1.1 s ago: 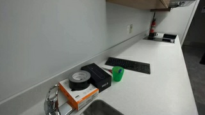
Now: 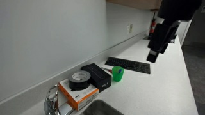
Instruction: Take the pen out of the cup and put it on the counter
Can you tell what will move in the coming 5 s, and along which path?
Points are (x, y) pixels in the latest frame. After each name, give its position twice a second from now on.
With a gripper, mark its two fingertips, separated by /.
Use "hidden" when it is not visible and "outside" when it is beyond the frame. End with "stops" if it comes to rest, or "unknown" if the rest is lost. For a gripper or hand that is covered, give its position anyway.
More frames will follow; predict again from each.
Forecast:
gray pen with blue cap: (118, 74) (118, 74) (118, 74) (118, 74) (118, 74) (118, 74) (118, 74) (118, 73) (120, 64) (126, 59) (142, 79)
gripper: (160, 52)/(150, 60) (146, 53)/(134, 57) (145, 55)/(133, 59) (137, 61)/(126, 66) (131, 63)/(119, 68) (128, 65)/(116, 69) (125, 68)/(116, 73) (123, 70)/(121, 71) (125, 57)/(124, 58) (135, 53)/(134, 54) (149, 72)/(148, 73)

